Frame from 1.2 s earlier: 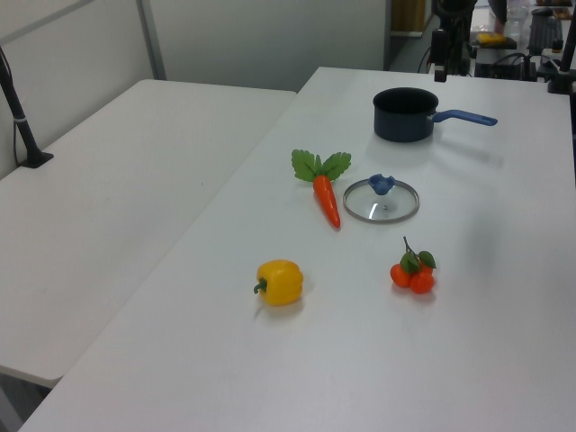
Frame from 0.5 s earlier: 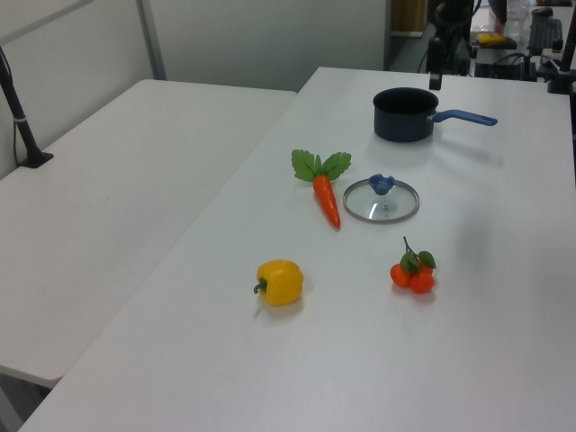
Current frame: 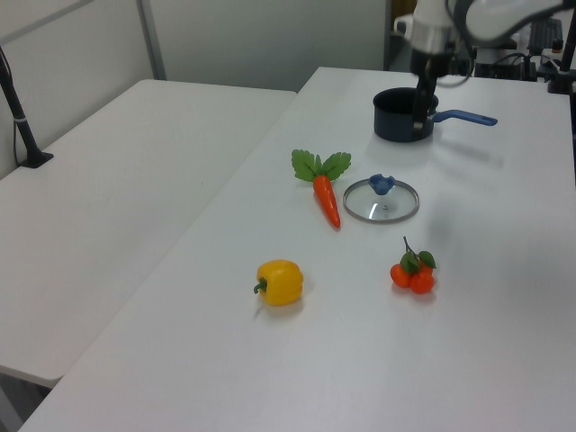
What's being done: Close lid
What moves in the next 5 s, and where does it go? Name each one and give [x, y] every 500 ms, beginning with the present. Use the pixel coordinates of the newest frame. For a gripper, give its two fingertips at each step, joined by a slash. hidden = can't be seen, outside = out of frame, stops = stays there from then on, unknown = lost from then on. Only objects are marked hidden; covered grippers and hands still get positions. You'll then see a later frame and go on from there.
glass lid with blue knob: [381, 199] [381, 199] [381, 199] [381, 199] [380, 198] [380, 184] [386, 140] [402, 92] [408, 92] [404, 94] [403, 96]
gripper: [422, 114]/[416, 135] [405, 151]/[399, 171] [393, 171]/[386, 191] [387, 175]/[381, 191] [386, 178]/[381, 193] [383, 173]/[377, 186] [391, 118]/[382, 128] [412, 70]/[403, 80] [416, 78]/[405, 87] [414, 78]/[403, 86] [411, 82]/[400, 90]

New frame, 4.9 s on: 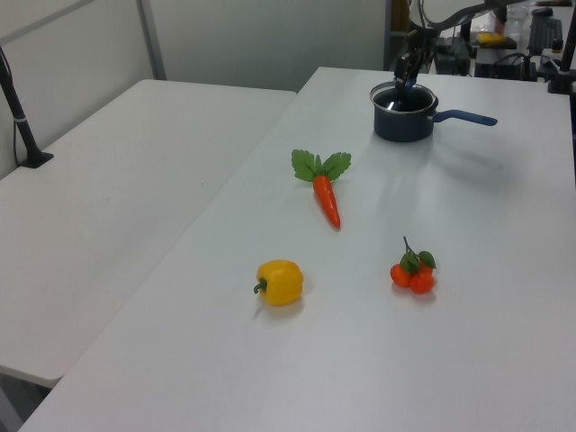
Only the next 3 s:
gripper: [411, 82]/[400, 90] [413, 81]/[402, 89] [415, 83]/[404, 91] [419, 79]/[402, 91] [400, 71]/[381, 84] [407, 76]/[389, 96] [460, 57]/[445, 78]

